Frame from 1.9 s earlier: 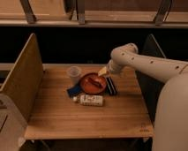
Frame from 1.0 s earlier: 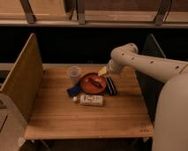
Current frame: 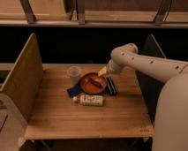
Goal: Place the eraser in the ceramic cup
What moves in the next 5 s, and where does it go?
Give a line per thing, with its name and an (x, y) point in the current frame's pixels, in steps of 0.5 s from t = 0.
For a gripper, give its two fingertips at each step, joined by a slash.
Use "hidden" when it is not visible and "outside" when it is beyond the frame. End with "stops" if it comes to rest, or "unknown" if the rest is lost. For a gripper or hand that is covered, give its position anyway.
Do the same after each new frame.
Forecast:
blue snack packet: (75, 91) (75, 91) (75, 91) (75, 91) (75, 91) (75, 91) (75, 91) (75, 91) (75, 91) (73, 91) (71, 92)
robot's right gripper: (99, 76)/(117, 76) (102, 74)/(120, 73) (106, 74)/(123, 72) (109, 75)/(125, 74) (110, 80)/(127, 80) (110, 83)/(126, 83) (108, 83)/(125, 83) (111, 84)/(128, 84) (108, 85)/(125, 85) (107, 84)/(123, 83) (104, 85)/(120, 82)

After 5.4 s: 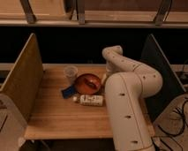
black eraser with white stripes: hidden hidden hidden hidden hidden hidden (98, 64) (93, 62) (88, 59) (75, 57) (65, 58)
robot's right gripper: (103, 86)/(119, 83) (103, 86)/(119, 82) (102, 88)/(117, 84) (105, 89)/(116, 87) (110, 86)/(111, 85) (108, 73)/(109, 73) (97, 64)/(98, 63) (92, 62)/(93, 62) (90, 61)/(91, 60) (75, 58)/(75, 57) (64, 58)/(65, 57)

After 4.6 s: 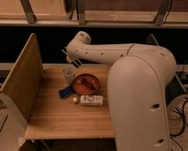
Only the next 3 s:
black eraser with white stripes: (72, 57) (64, 58) (65, 61) (65, 62) (65, 62) (65, 61) (65, 68)
robot's right gripper: (71, 58)/(72, 57) (64, 59)/(64, 58) (64, 62)/(65, 61) (65, 62)/(66, 61) (62, 65)/(68, 58) (60, 68)/(70, 56) (60, 68)/(70, 56)

